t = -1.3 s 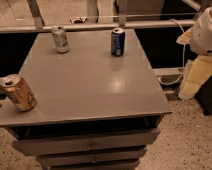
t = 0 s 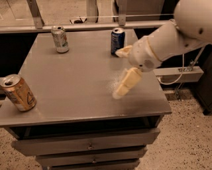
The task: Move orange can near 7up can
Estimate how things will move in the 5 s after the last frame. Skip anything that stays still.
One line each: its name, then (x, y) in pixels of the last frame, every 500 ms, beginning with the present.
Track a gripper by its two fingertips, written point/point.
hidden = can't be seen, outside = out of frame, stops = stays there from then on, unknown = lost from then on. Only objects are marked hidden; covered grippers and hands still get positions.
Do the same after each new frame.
orange can: (19, 93) (19, 93) (19, 93) (19, 93) (19, 93) (19, 93) (19, 92) (18, 91) (22, 88) (38, 80) (57, 65)
robot gripper: (115, 96)/(117, 53) (103, 93)/(104, 51) (83, 92)/(87, 49) (56, 93)/(62, 51) (38, 97)/(44, 56) (30, 104)/(37, 62) (24, 105)/(30, 70) (20, 102)/(25, 77) (22, 98)/(27, 80) (38, 89)/(44, 73) (56, 74)/(62, 60)

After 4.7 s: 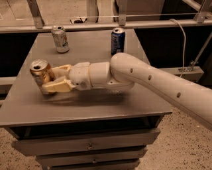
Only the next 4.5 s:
orange can: (44, 77) (63, 59) (83, 41) (77, 38) (75, 41) stops
robot gripper: (44, 87)/(49, 70) (62, 68)/(68, 55) (81, 49)/(87, 39) (75, 45)/(81, 36) (72, 47)/(79, 40) (70, 49)/(81, 40) (68, 50)/(86, 39) (67, 57)/(93, 39) (74, 64)/(99, 42) (85, 68)/(107, 44)

